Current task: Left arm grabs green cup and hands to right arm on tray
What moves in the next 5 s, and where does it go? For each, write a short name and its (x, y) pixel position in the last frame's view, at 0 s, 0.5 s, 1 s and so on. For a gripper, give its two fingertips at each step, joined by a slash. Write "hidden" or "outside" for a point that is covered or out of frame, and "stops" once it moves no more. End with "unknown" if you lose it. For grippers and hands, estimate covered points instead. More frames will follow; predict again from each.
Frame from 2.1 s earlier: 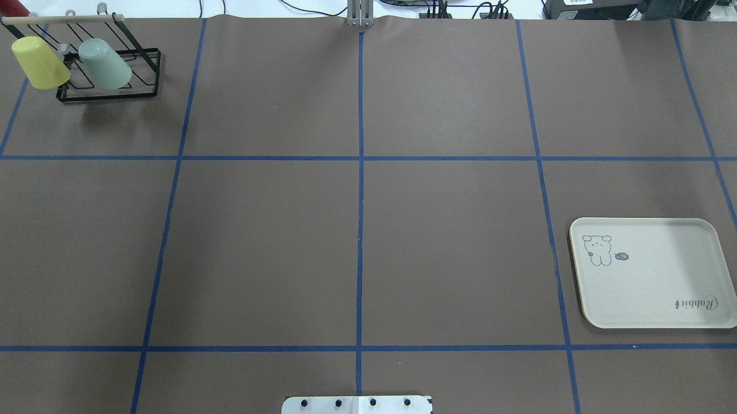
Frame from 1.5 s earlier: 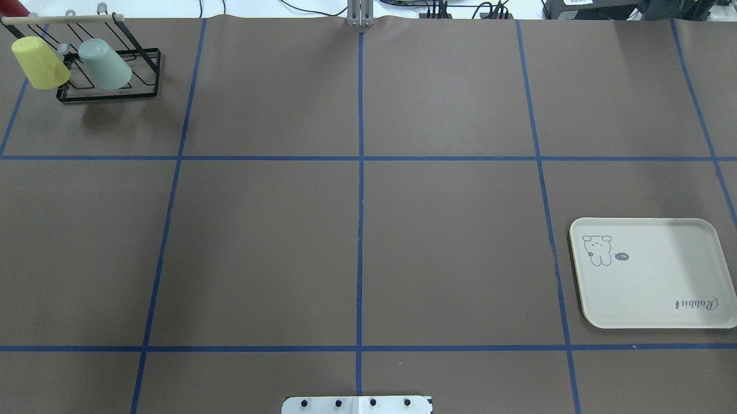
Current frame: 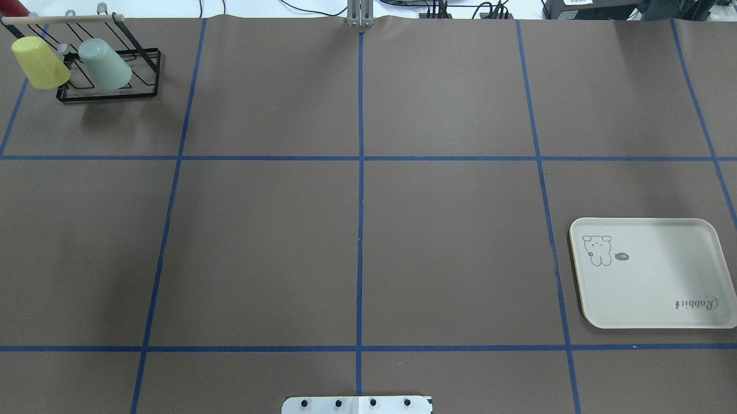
pale green cup: (105, 64) (105, 64) (105, 64) (105, 64) (105, 64) (105, 64) (106, 64) (108, 63) (100, 52) (93, 42) (75, 21)
robot's left gripper: outside outside (34, 44)/(75, 45) (80, 45)/(122, 46) (76, 48)/(119, 51) (76, 51)/(119, 56) (82, 58)/(122, 63) (88, 59)/(117, 63) (76, 46)/(107, 49) (69, 38)/(100, 41) (47, 16)/(81, 19)
robot's right gripper: outside (705, 97)/outside (643, 91)/(685, 79) (631, 94)/(673, 82) stops

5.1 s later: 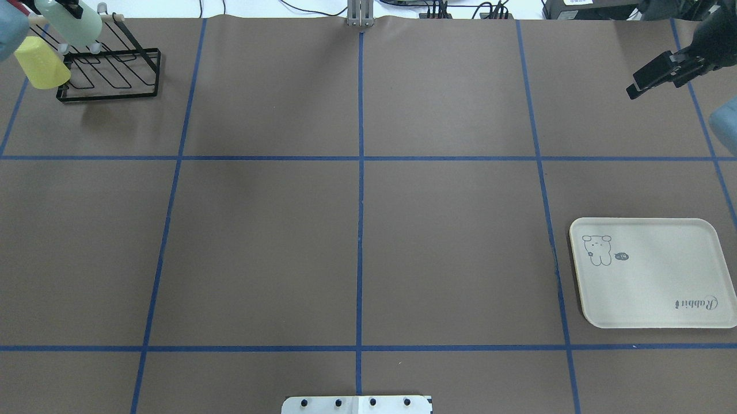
pale green cup: (73, 18) (73, 15) (107, 17) (164, 31) (227, 58) (291, 85) (313, 97) (323, 105) (327, 126) (332, 146) (339, 164)
robot's left gripper: (43, 11)/(77, 14) (41, 9)/(75, 11) (80, 12)/(111, 7) (158, 42)/(189, 28) (227, 74)/(255, 50) (274, 99)/(298, 65) (298, 120)/(320, 80) (303, 123)/(324, 81) (305, 143)/(329, 101) (305, 162)/(331, 119) (311, 179)/(338, 137)
robot's right gripper: (631, 94)/(673, 83) (622, 88)/(663, 78) (594, 68)/(631, 70) (560, 41)/(591, 61) (503, 29)/(520, 67) (469, 36)/(468, 87) (423, 67)/(407, 122) (400, 88)/(384, 142) (394, 94)/(378, 149) (379, 110)/(366, 164) (371, 105)/(359, 157)

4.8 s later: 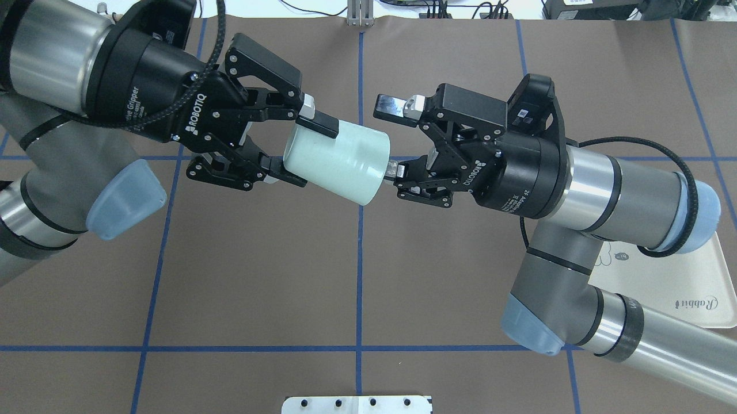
pale green cup: (337, 161) (341, 167) (342, 165) (348, 154) (358, 153) (403, 145) (486, 113) (568, 86) (636, 87) (684, 109) (707, 144)
robot's left gripper: (310, 176)/(337, 133) (312, 184)/(340, 142) (312, 185)/(340, 143) (302, 189)/(339, 132) (300, 189)/(338, 130) (296, 180)/(332, 122) (226, 133)/(252, 86) (122, 83)/(147, 54) outside/(22, 49) outside outside
robot's right gripper: (374, 108)/(361, 160) (360, 109)/(352, 147) (353, 120)/(350, 135) (359, 124)/(358, 131) (363, 127)/(363, 130) (407, 120)/(407, 123) (489, 91)/(490, 93) (559, 74)/(561, 75) (622, 82)/(624, 82) (666, 110)/(668, 110) (688, 146)/(690, 145)

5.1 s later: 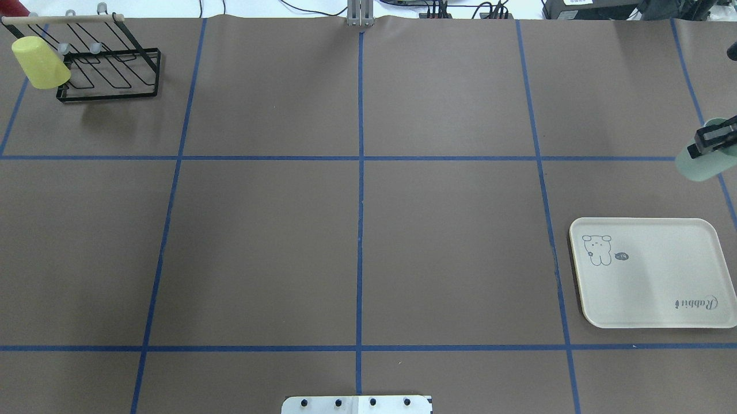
pale green cup: (711, 149) (706, 188) (653, 225) (642, 239) (643, 248) (644, 254) stops
robot's right gripper: (692, 153)/(694, 152) (692, 193)/(694, 192) (628, 229)/(630, 228) (616, 247)/(619, 246) (626, 251)/(628, 250) (619, 256)/(630, 252) (613, 247)/(652, 236) (649, 203)/(696, 189) (722, 166)/outside outside outside

